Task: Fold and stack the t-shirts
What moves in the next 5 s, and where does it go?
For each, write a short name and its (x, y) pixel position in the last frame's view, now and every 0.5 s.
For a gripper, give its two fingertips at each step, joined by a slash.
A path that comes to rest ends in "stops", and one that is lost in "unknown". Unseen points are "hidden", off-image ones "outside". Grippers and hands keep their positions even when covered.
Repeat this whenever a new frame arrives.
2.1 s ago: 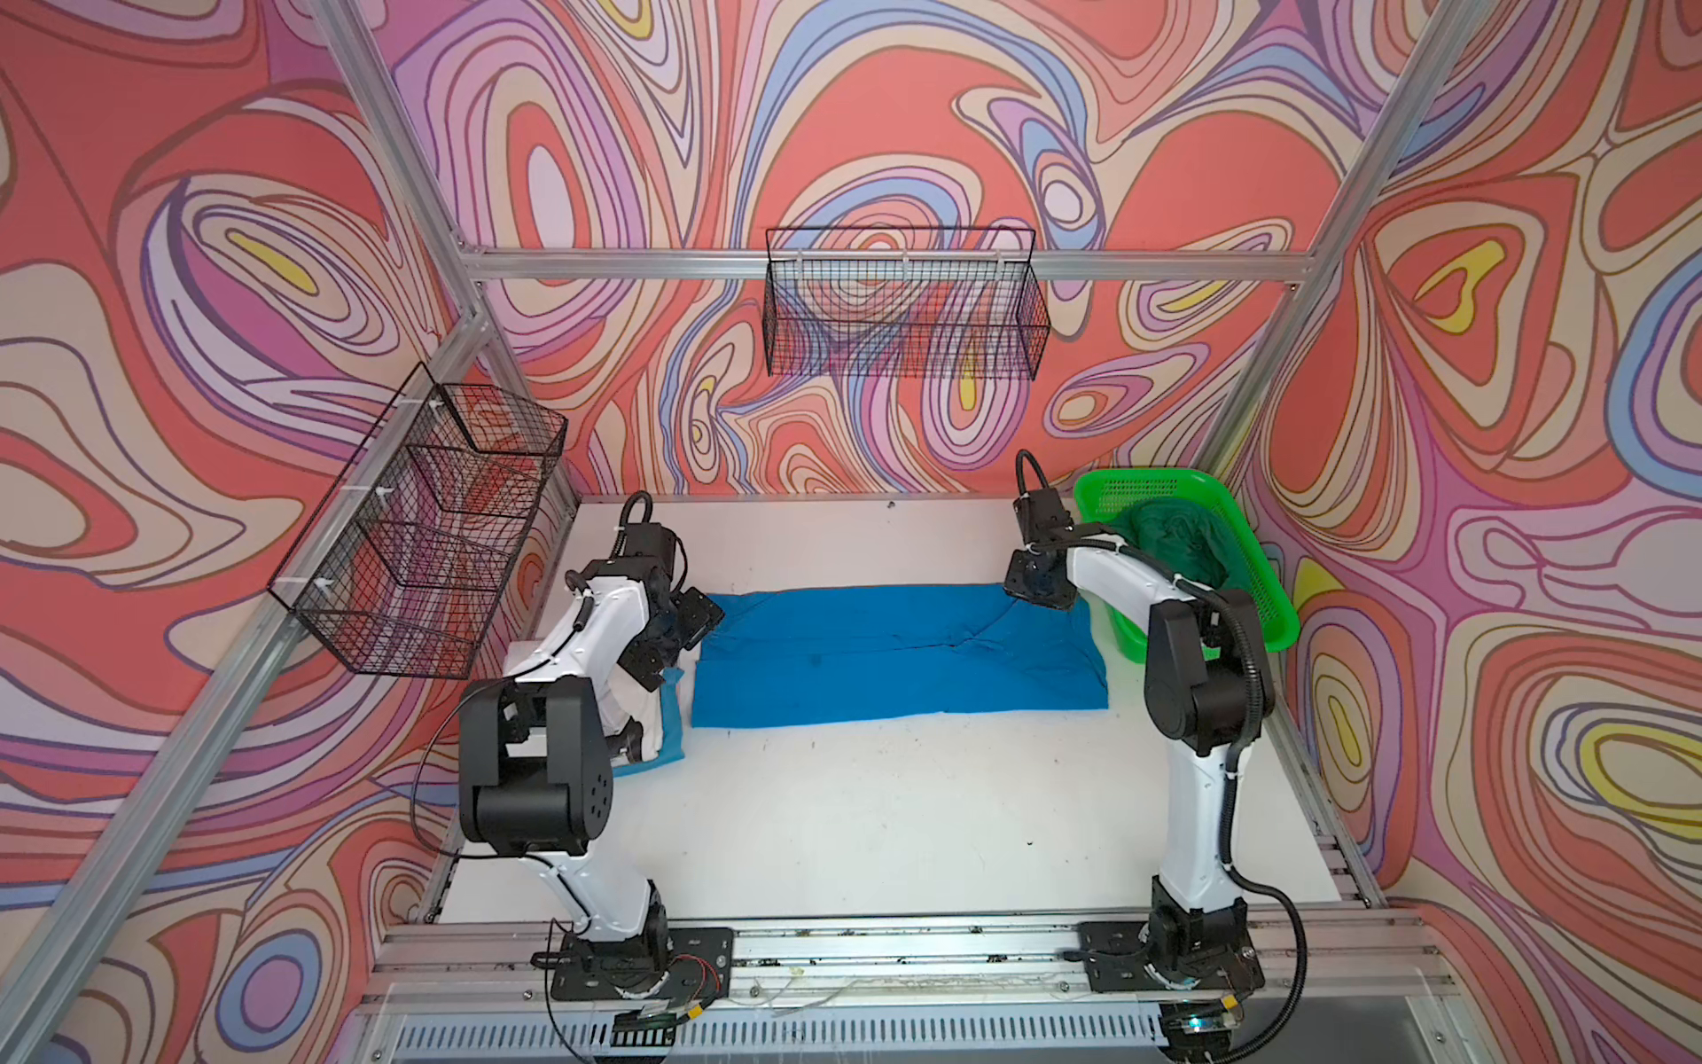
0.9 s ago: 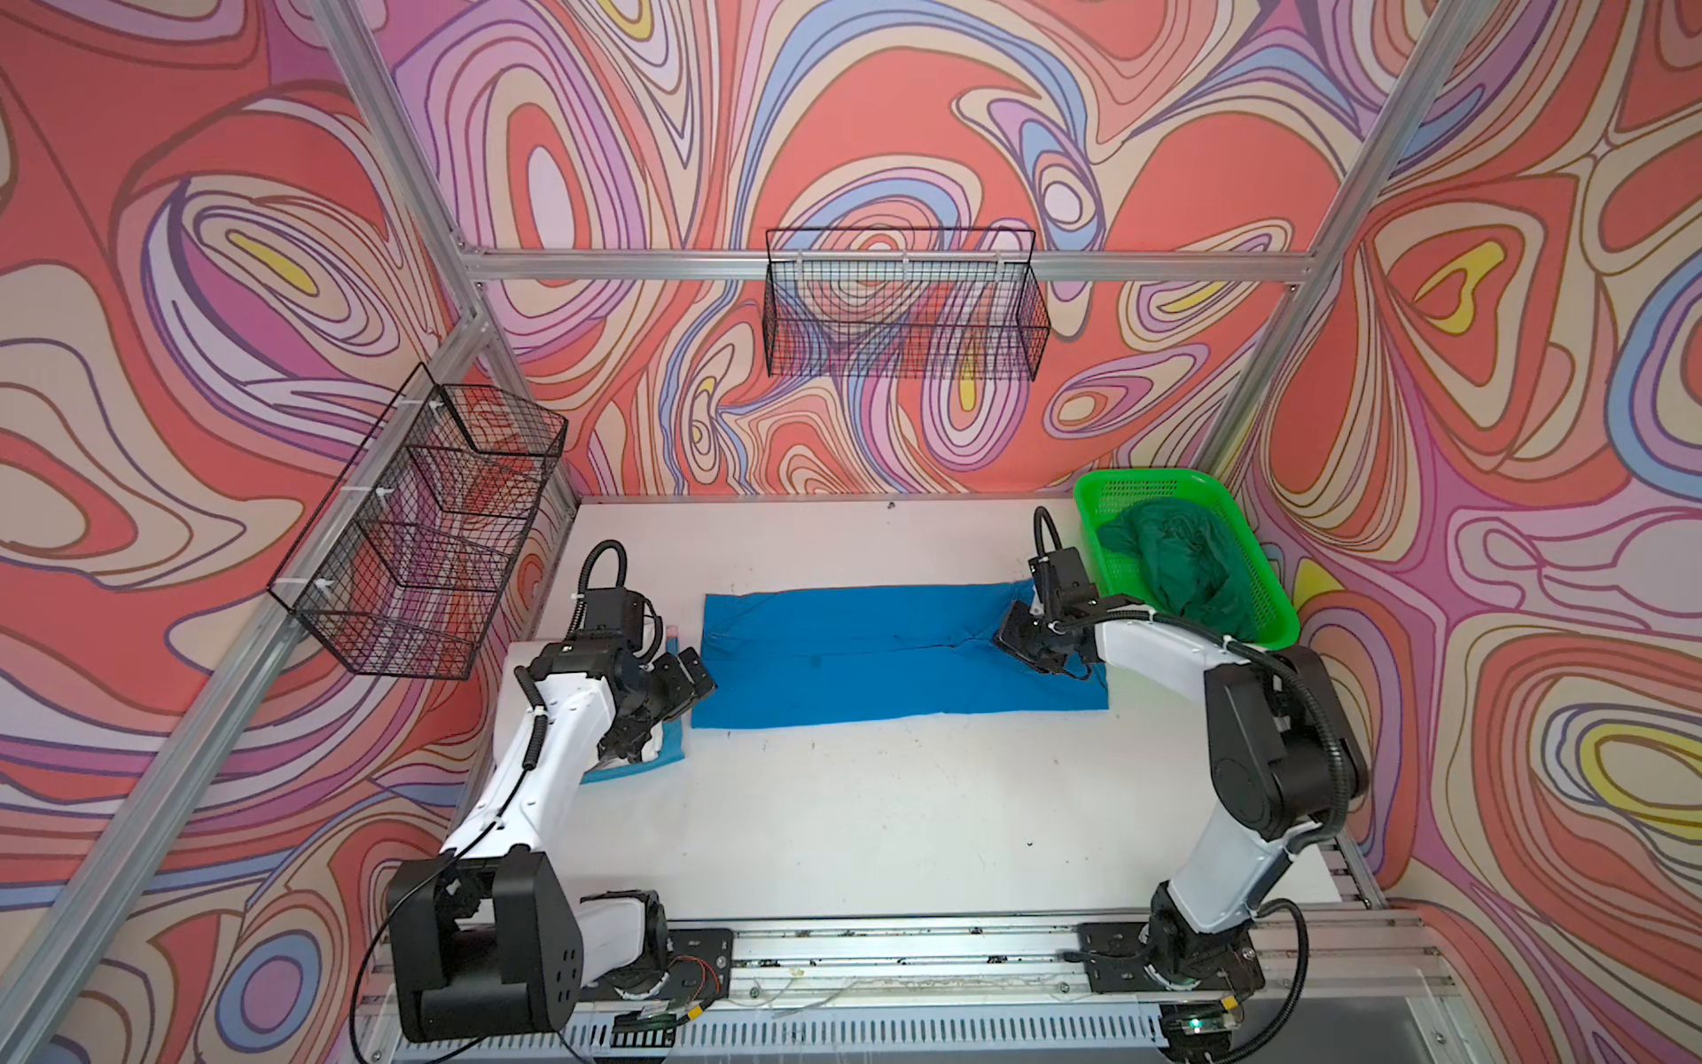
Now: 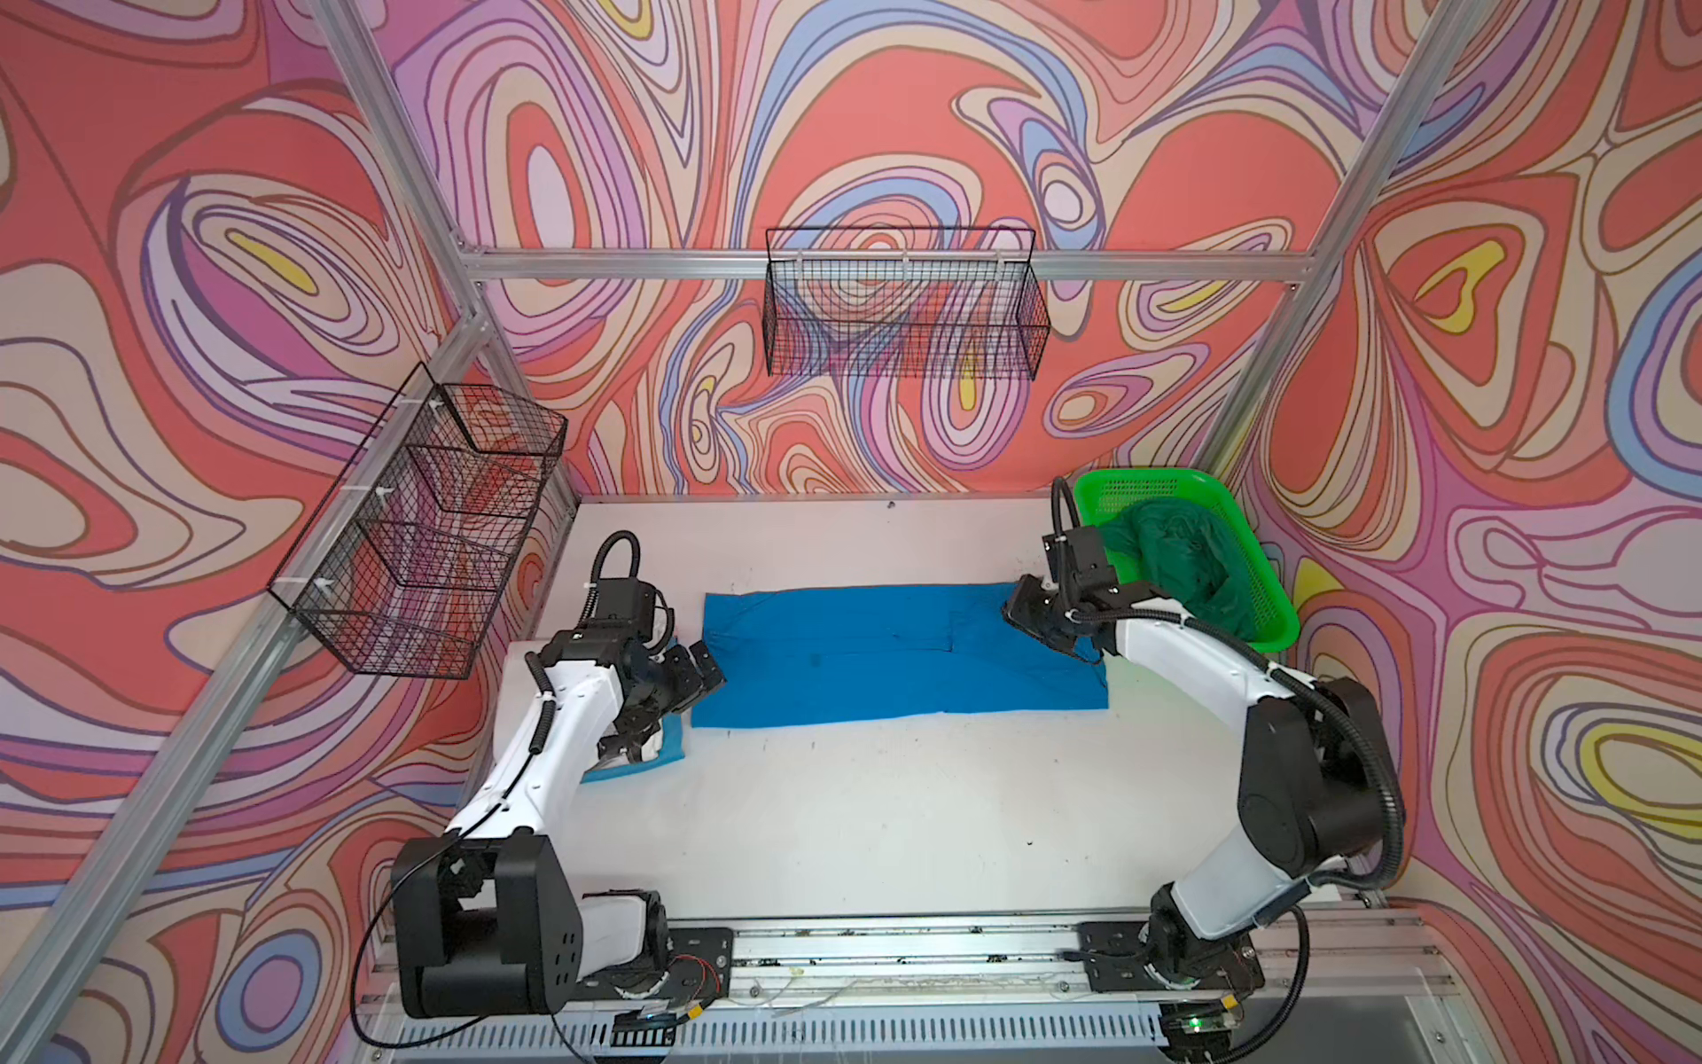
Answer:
blue t-shirt: (899, 654) (899, 654) (894, 644) (892, 664) (891, 685) (891, 697) (891, 697) (891, 697) (891, 684) stops
robot's left gripper: (662, 722)/(720, 682) (713, 646)/(774, 626) (727, 719)/(786, 696) (779, 795)/(840, 765) (870, 851)/(934, 818) (746, 783)/(804, 751) (722, 799)/(761, 784) (738, 801)/(753, 795) (759, 822)/(769, 817) (759, 846)/(795, 827) (720, 802)/(767, 778)
robot's right gripper: (1002, 609)/(1021, 620) (1005, 646)/(1028, 656) (994, 605)/(1016, 614) (955, 574)/(977, 579) (957, 568)/(982, 573) (970, 643)/(993, 649) (973, 623)/(995, 629) (979, 591)/(1000, 599) (962, 565)/(981, 571) (947, 563)/(969, 567) (893, 707)/(916, 707)

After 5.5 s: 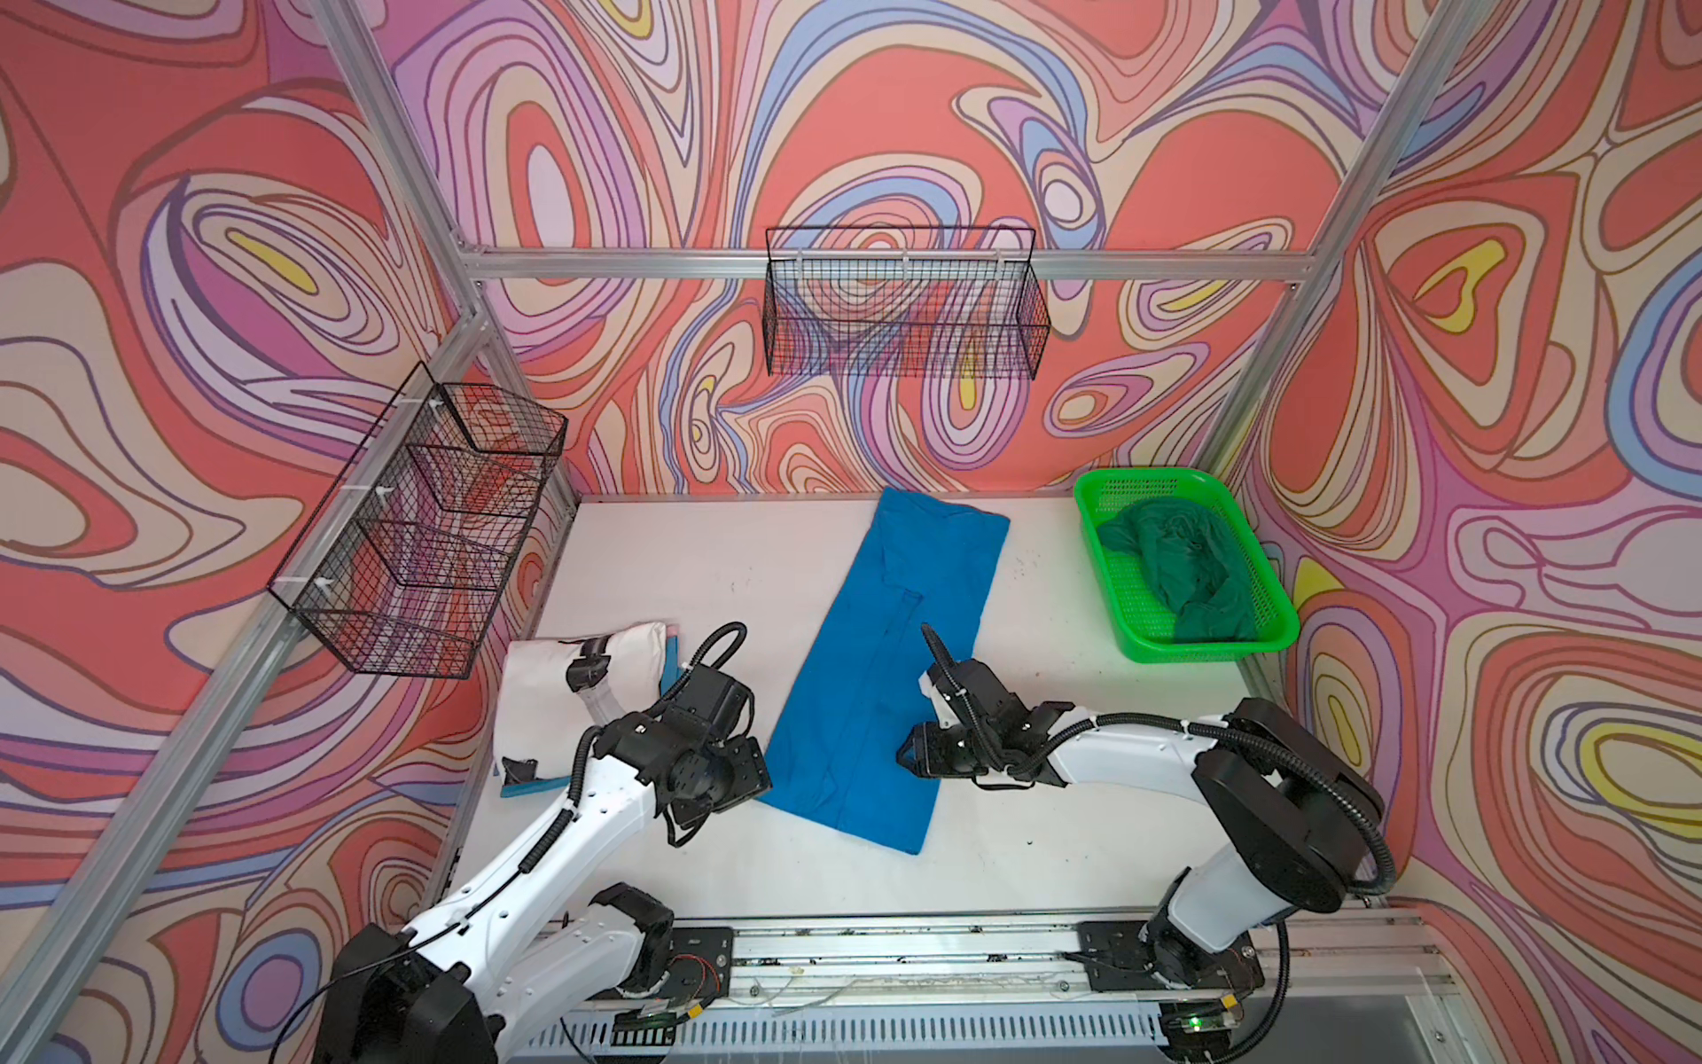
blue t-shirt: (886, 676) (904, 686) (904, 686) (905, 686) (907, 687) (907, 688) (907, 692) (905, 697) (903, 702) stops
robot's left gripper: (715, 803)/(763, 780) (742, 828)/(787, 802) (773, 828)/(808, 811) (788, 824)/(806, 816) (804, 820)/(807, 818) (807, 822)/(807, 821) (805, 826)/(805, 826) (800, 835)/(800, 835) (795, 843)/(795, 842) (792, 847)/(792, 847) (787, 860)/(787, 859)
robot's right gripper: (899, 759)/(921, 760) (965, 778)/(991, 778) (903, 795)/(922, 794) (876, 802)/(893, 800) (869, 808)/(881, 806) (875, 821)/(875, 821) (874, 851)/(874, 851) (857, 848)/(864, 849) (865, 848)/(876, 848) (838, 849)/(844, 849) (883, 842)/(912, 840)

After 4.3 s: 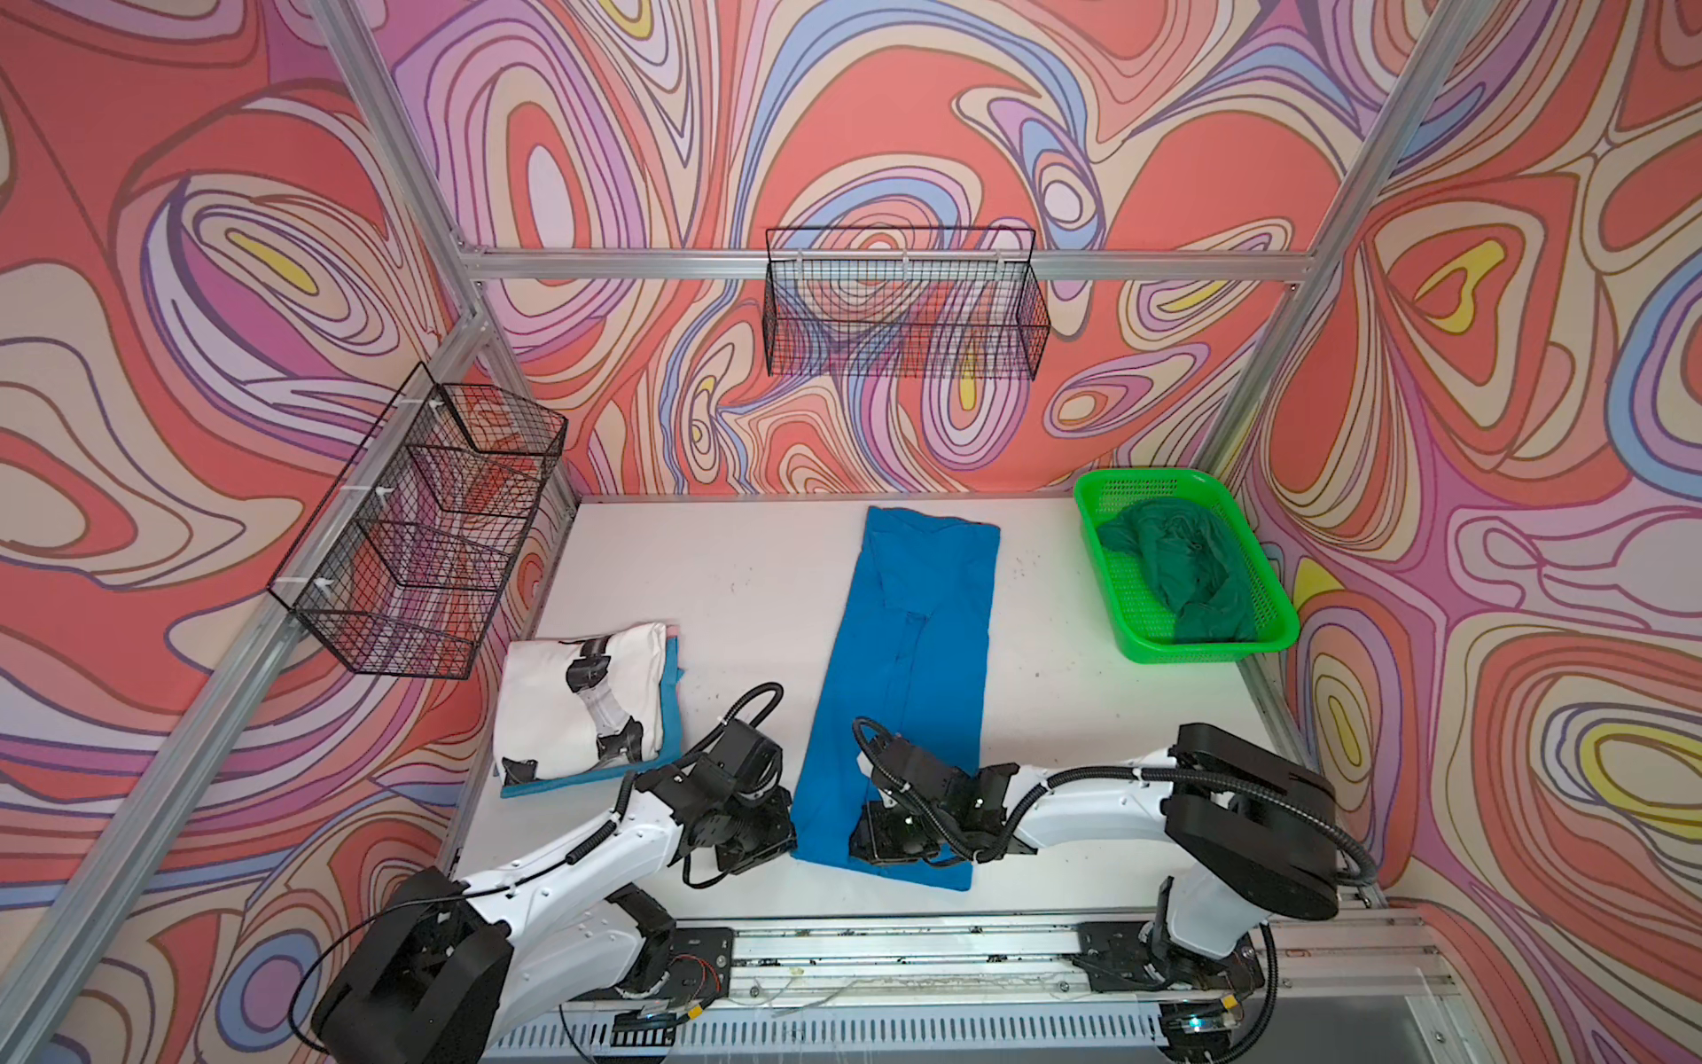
blue t-shirt: (902, 705) (899, 708) (902, 718) (905, 722) (907, 722) (907, 720) (908, 712) (910, 690) (910, 666) (910, 654) (910, 650)
robot's left gripper: (792, 846)/(793, 846) (789, 852)/(789, 852) (797, 872)/(797, 872) (818, 886)/(819, 886) (822, 885)/(823, 885) (817, 885)/(817, 885) (824, 870)/(825, 870) (838, 796)/(839, 796) (842, 744)/(842, 744) (850, 689)/(851, 689) (861, 650)/(861, 650)
robot's right gripper: (848, 849)/(855, 849) (851, 851)/(867, 851) (942, 856)/(975, 861) (984, 894)/(1006, 902) (983, 900)/(983, 900) (991, 885)/(991, 885) (991, 862)/(991, 862) (995, 815)/(995, 815) (999, 754)/(999, 754) (992, 706)/(992, 706) (992, 689)/(992, 689)

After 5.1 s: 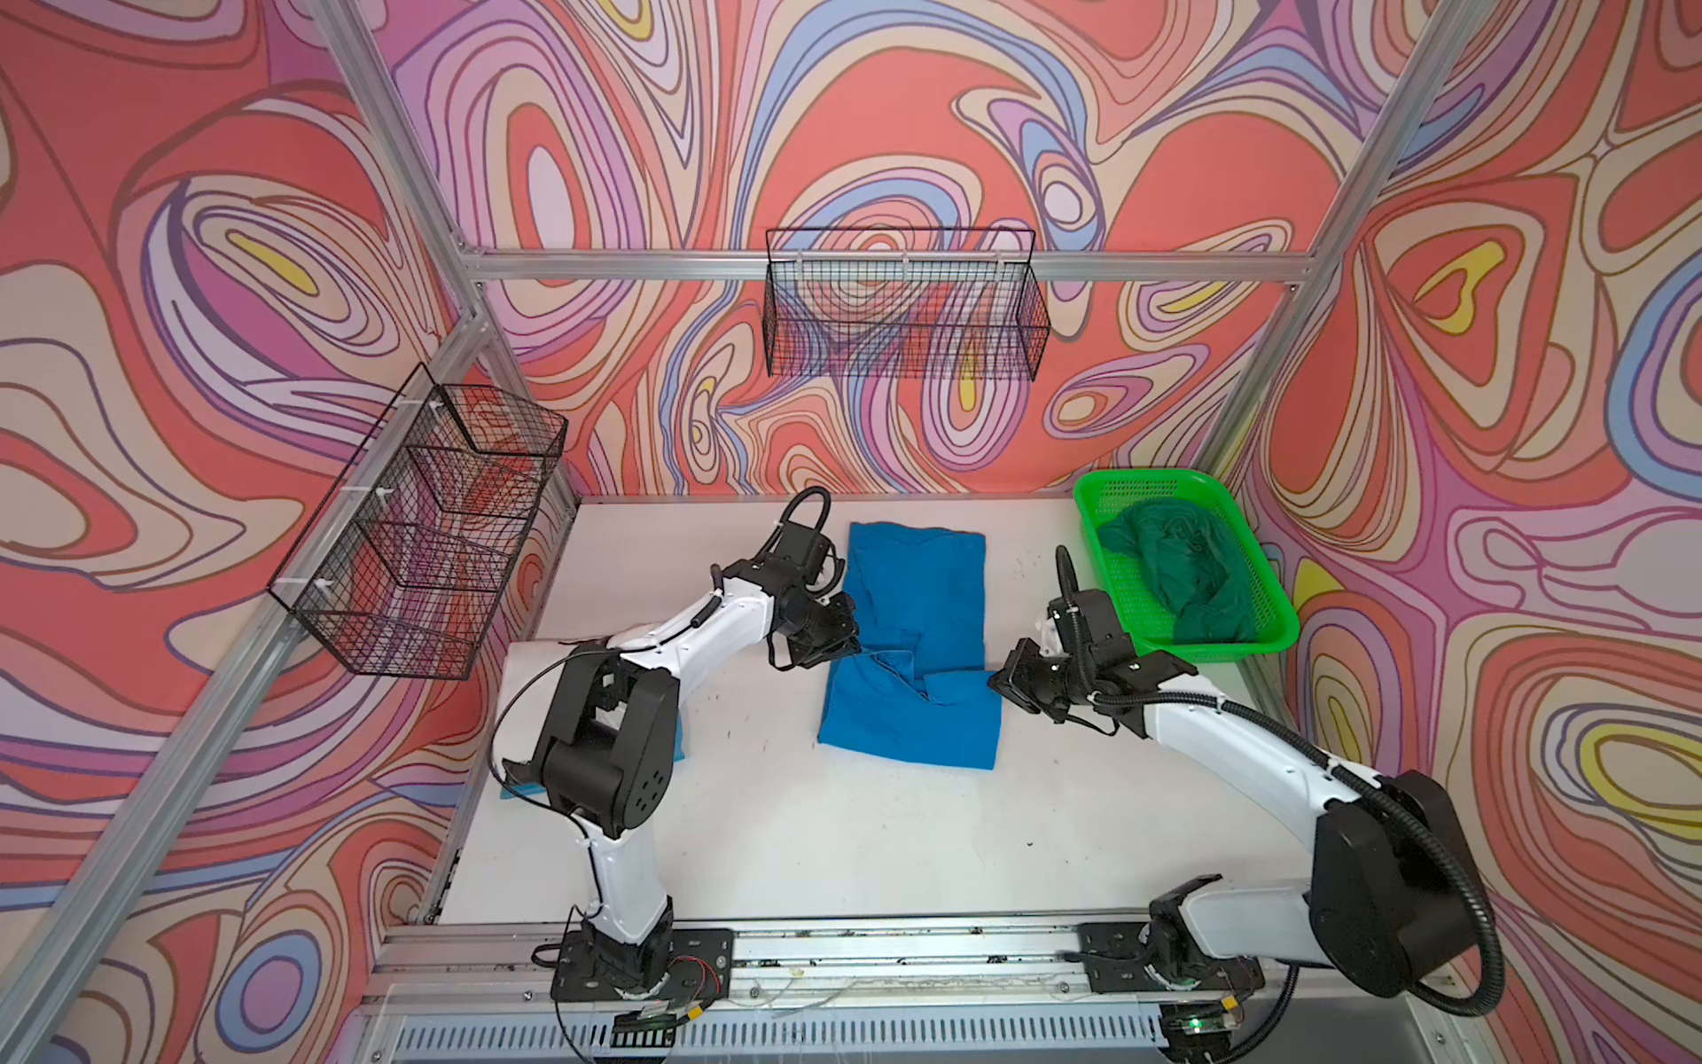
robot's left gripper: (859, 648)/(860, 648) (858, 643)/(858, 643) (853, 646)/(853, 646) (851, 651)/(851, 651) (838, 645)/(861, 632) (825, 631)/(855, 613) (833, 624)/(862, 608) (844, 632)/(863, 625) stops
robot's right gripper: (990, 681)/(990, 681) (983, 671)/(983, 671) (980, 666)/(980, 666) (978, 659)/(978, 659) (976, 654)/(976, 654) (971, 638)/(987, 652) stops

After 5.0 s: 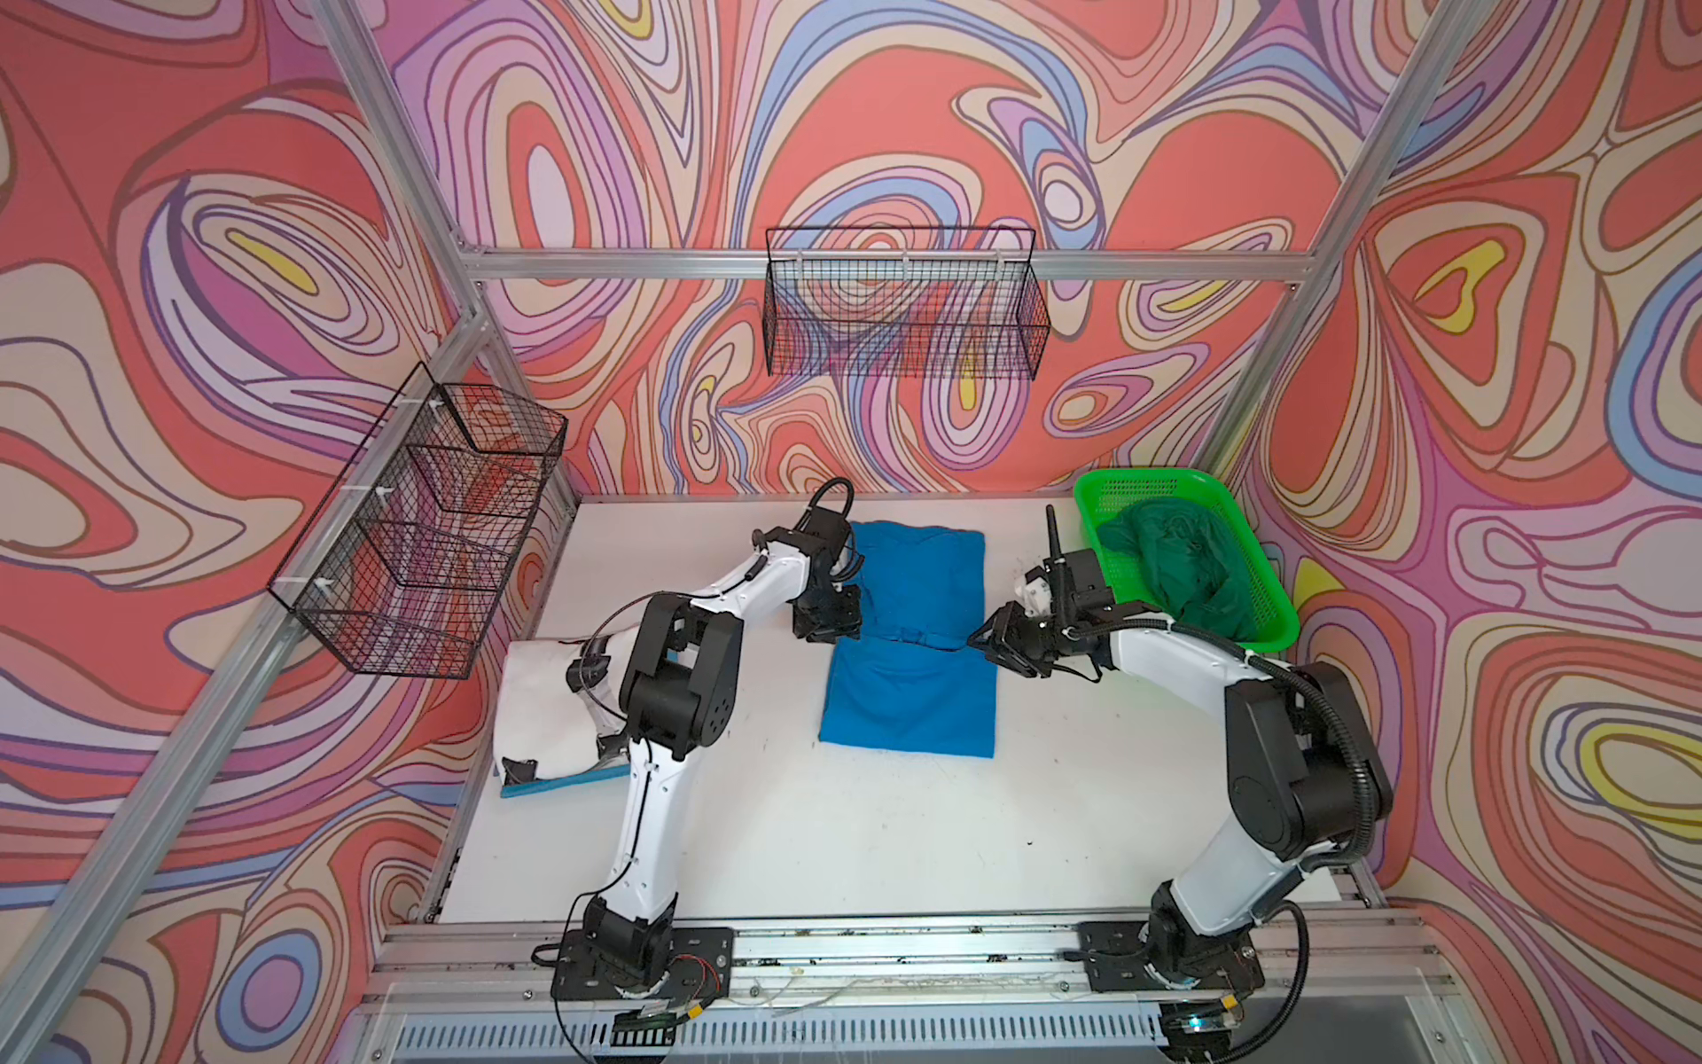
robot's left gripper: (839, 640)/(861, 636) (843, 633)/(860, 630) (847, 634)/(863, 631) (847, 636)/(866, 634) (856, 636)/(860, 635) (846, 641)/(846, 641) (835, 636)/(835, 636) (829, 629)/(829, 629) (809, 622)/(837, 613) (830, 675)/(859, 657) (831, 712)/(857, 692)

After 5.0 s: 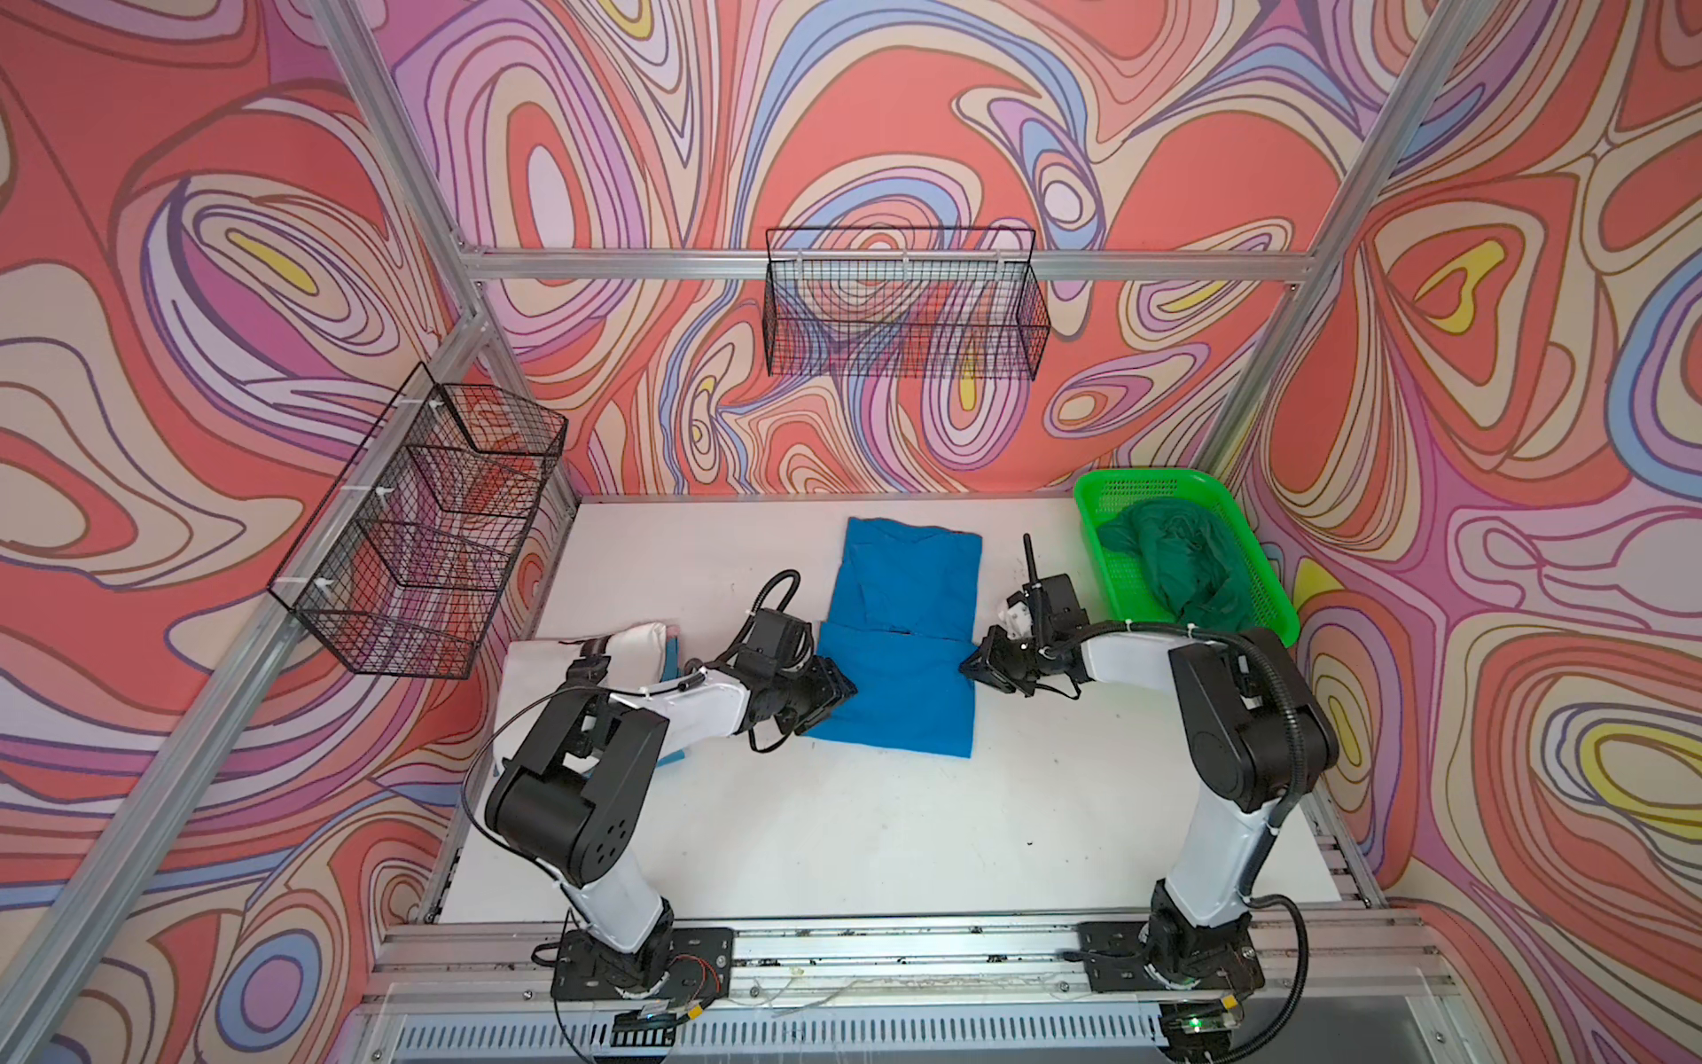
blue t-shirt: (896, 641) (896, 686) (875, 731) (875, 731) (875, 731) (875, 731) (875, 731) (875, 730) (875, 724) (877, 699) (875, 670)
robot's left gripper: (831, 712)/(857, 692) (834, 777)/(860, 757) (791, 832)/(841, 796) (752, 858)/(807, 823) (775, 858)/(812, 835) (789, 856)/(809, 843) (798, 853)/(801, 851) (799, 853)/(802, 851) (803, 845)/(806, 843) (817, 779)/(820, 777) (817, 722)/(819, 720)
robot's right gripper: (960, 670)/(966, 674) (976, 708)/(992, 717) (977, 777)/(1003, 787) (957, 828)/(987, 835) (943, 837)/(971, 846) (947, 844)/(974, 853) (932, 855)/(956, 863) (952, 857)/(952, 857) (958, 840)/(958, 840) (964, 780)/(964, 780) (953, 708)/(953, 708)

